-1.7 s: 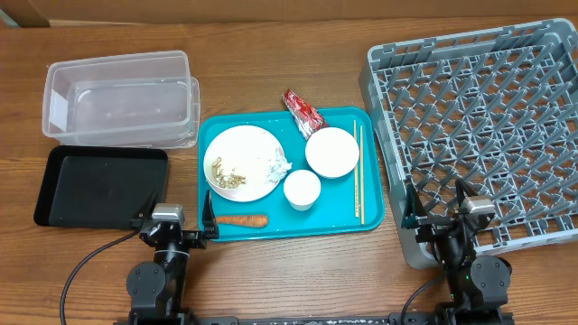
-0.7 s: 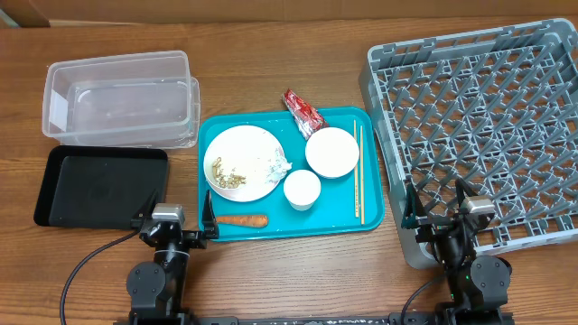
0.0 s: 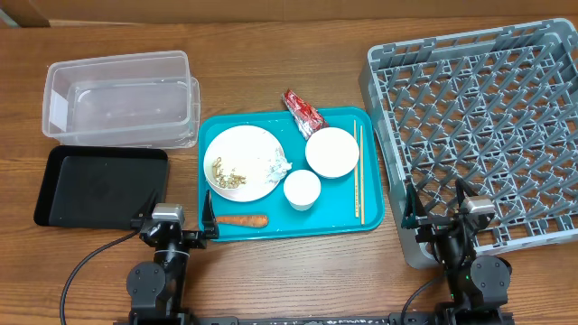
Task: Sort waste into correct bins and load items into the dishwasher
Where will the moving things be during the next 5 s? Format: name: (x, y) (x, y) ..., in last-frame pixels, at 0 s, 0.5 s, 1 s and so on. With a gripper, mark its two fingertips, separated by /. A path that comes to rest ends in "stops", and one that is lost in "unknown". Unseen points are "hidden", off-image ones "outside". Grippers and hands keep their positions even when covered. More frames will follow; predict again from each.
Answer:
robot's left gripper: (159, 190)/(207, 191) (157, 192)/(204, 190) (148, 181)/(197, 177) (156, 147)/(205, 140) (160, 145)/(207, 136) (222, 88)/(266, 88) (273, 98)/(308, 95) (274, 105)/(308, 99) (273, 98)/(308, 93) (263, 91)/(300, 85) (273, 89)/(309, 85)
robot's right gripper: (410, 185)/(456, 180) (415, 183)/(461, 180) (426, 173)/(473, 171) (422, 135)/(472, 139) (412, 128)/(461, 131) (411, 130)/(460, 133) (411, 133)/(459, 136) (410, 135)/(459, 137) stops

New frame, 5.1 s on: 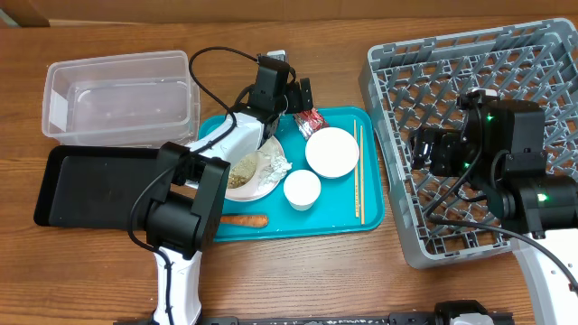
red foil wrapper: (304, 114) (299, 117) (294, 120) (286, 123) (249, 110) (186, 124) (150, 139) (141, 160) (135, 176) stops
robot's left gripper: (273, 91)/(308, 87) (280, 99)/(302, 97) (294, 99)/(295, 99) (290, 97)/(290, 97) (246, 80)/(246, 80) (147, 87)/(147, 87) (117, 101)/(158, 81) (146, 142)/(190, 123) (119, 187)/(150, 148) (112, 204)/(124, 163) (123, 209)/(134, 177)

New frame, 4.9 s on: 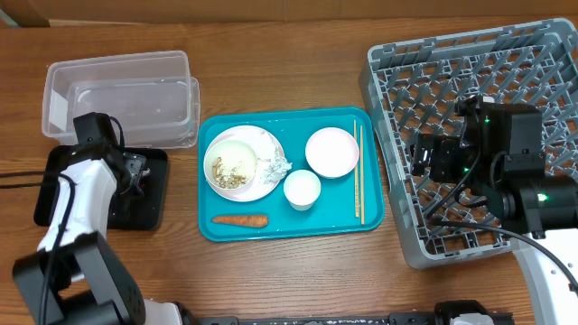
red foil wrapper: (135, 180) (139, 183) (126, 162) (112, 120) (140, 107) stops
crumpled white napkin: (277, 168) (277, 168) (277, 168) (277, 168) (277, 168) (277, 168) (277, 168) (277, 168) (277, 168) (276, 168) (262, 142)
robot's left gripper: (121, 209)/(133, 174) (131, 195)/(131, 195) (125, 193)/(125, 193) (92, 105)/(92, 105) (118, 106)/(128, 92) (240, 78)/(271, 79) (270, 146)/(300, 151) (269, 156)/(297, 160) (274, 160)/(289, 163) (280, 163)/(282, 164) (275, 146)/(275, 146)

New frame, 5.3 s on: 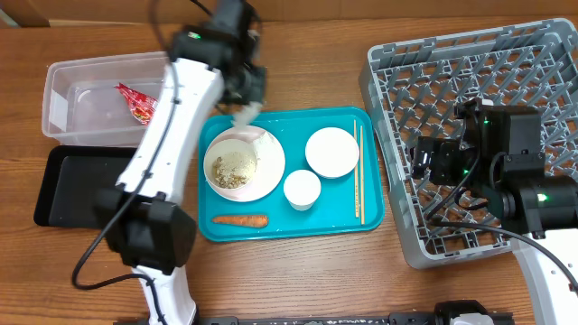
crumpled white napkin: (246, 114) (140, 84) (146, 101) (164, 88) (170, 85) (171, 85) (171, 85) (171, 85) hidden (171, 85) (171, 85)
white tissue wad: (265, 146) (265, 146) (265, 146) (265, 146) (265, 146) (265, 146) (265, 147) (254, 132) (195, 91) (128, 91) (144, 108)
robot's left gripper: (245, 94)/(245, 94) (126, 53)/(126, 53) (104, 67)/(132, 56) (217, 81)/(251, 81) (252, 134)/(283, 141) (251, 137)/(282, 144) (257, 146)/(274, 151) (263, 129)/(271, 131) (186, 80)/(191, 79) (120, 83)/(134, 78) (122, 106)/(146, 98)

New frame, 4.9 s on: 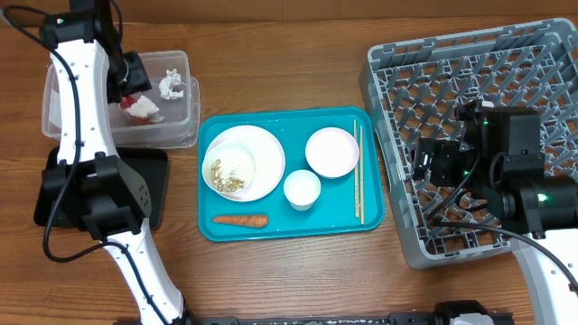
white tissue wad: (142, 107) (154, 109) (154, 109) (154, 109) (154, 109) (154, 109) (154, 109) hidden hidden (154, 109) (154, 109)
small white bowl: (228, 168) (228, 168) (228, 168) (228, 168) (228, 168) (228, 168) (222, 164) (197, 167) (169, 172) (143, 179) (150, 178)
rice and food scraps: (228, 177) (228, 177) (228, 177) (228, 177) (228, 177) (228, 177) (223, 172) (195, 175) (167, 179) (141, 185) (144, 183)
robot's left gripper: (121, 101)/(145, 92) (125, 126)/(148, 118) (135, 167)/(160, 159) (197, 159)/(233, 153) (244, 167)/(272, 166) (258, 167)/(267, 167) (258, 164)/(258, 164) (245, 164)/(246, 164) (190, 162)/(191, 162) (160, 163)/(160, 162) (168, 161)/(168, 161)

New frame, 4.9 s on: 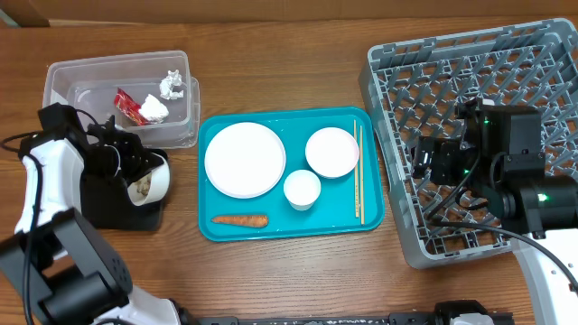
small white bowl: (147, 179) (161, 173) (162, 166) (161, 160) (159, 156) (149, 157) (143, 156) (144, 158) (144, 158) (144, 159) (163, 147)
rice and food scraps: (143, 183) (149, 182) (149, 183) (150, 182) (154, 183) (153, 186) stops
black tray: (101, 187) (113, 188) stops
robot's left gripper: (163, 161)/(164, 161) (176, 155)/(176, 155) (160, 150)/(160, 150) (156, 143)/(156, 143) (152, 144)/(152, 144) (139, 150)/(139, 150) (137, 148)/(137, 148) (136, 147)/(136, 147) (136, 148)/(136, 148) (137, 149)/(137, 149) (150, 150)/(150, 150)

